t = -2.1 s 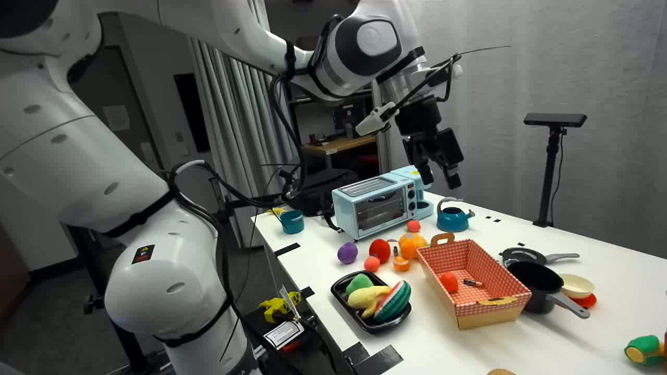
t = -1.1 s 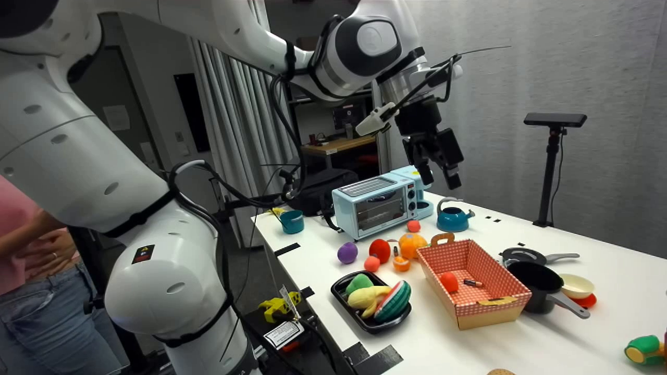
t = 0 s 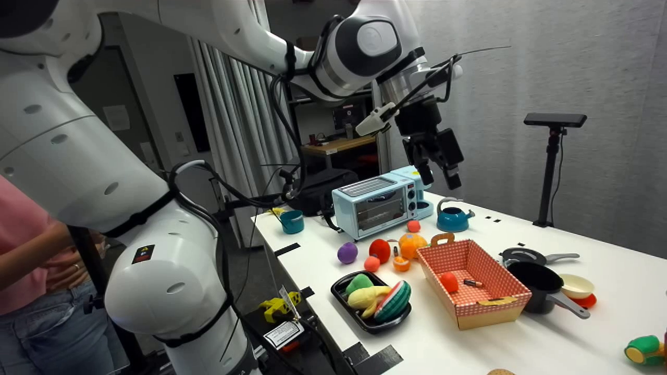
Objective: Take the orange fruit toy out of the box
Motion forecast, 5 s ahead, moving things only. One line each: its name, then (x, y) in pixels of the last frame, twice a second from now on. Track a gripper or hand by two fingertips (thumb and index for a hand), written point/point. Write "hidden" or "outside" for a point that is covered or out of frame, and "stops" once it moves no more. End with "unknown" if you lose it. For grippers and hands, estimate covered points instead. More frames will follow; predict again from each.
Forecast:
human hand on the left: (75, 248)/(92, 259) (72, 251)/(86, 261) (67, 248)/(81, 259) (61, 246)/(78, 256) (65, 252)/(82, 260) (64, 253)/(82, 262) (63, 249)/(82, 258) (66, 248)/(84, 259) stops
human hand on the right: (83, 220)/(105, 234) (82, 223)/(102, 238) (66, 215)/(87, 228) (51, 209)/(75, 223) (98, 222)/(121, 237) (100, 211)/(122, 221) (86, 212)/(113, 219) (108, 236)/(130, 248) (119, 248)/(134, 265) (125, 260)/(140, 276) (127, 265)/(143, 282)
gripper: (456, 187)/(431, 184) (446, 189)/(421, 186) (433, 191)/(410, 187) (433, 191)/(410, 187) (435, 202)/(411, 197) (441, 213)/(416, 207) (443, 213)/(418, 207) (449, 233)/(425, 225) (451, 257)/(427, 246) (452, 269)/(430, 256) (462, 282)/(439, 268)

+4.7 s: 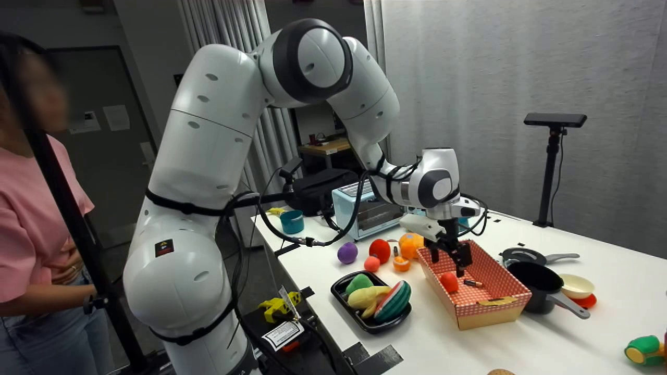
orange fruit toy: (448, 282) (448, 282) (453, 281) (457, 278) (452, 232) (428, 206) (409, 211) (396, 225) (388, 248) (382, 269) (382, 269)
human hand on the left: (69, 243)/(83, 255) (69, 250)/(83, 261) (69, 247)/(83, 258) (69, 245)/(83, 256) (66, 243)/(82, 253) (62, 242)/(79, 251) (59, 246)/(77, 254) (57, 251)/(75, 258) (56, 255)/(73, 263) stops
human hand on the right: (127, 266)/(143, 282) (127, 264)/(143, 280) (124, 249)/(139, 266) (118, 232)/(135, 247) (82, 195)/(107, 201) (63, 195)/(91, 204) (65, 203)/(95, 212) (76, 209)/(106, 218) (85, 216)/(115, 224) (91, 222)/(121, 229) (89, 219)/(120, 226)
gripper: (459, 275)/(436, 262) (460, 287)/(438, 273) (453, 294)/(442, 285) (455, 284)/(452, 282) (450, 238)/(448, 237) (429, 205)/(427, 204) (399, 216)/(396, 215) (395, 232)/(387, 228) (401, 235)/(381, 225) (424, 232)/(402, 222) (451, 230)/(428, 219)

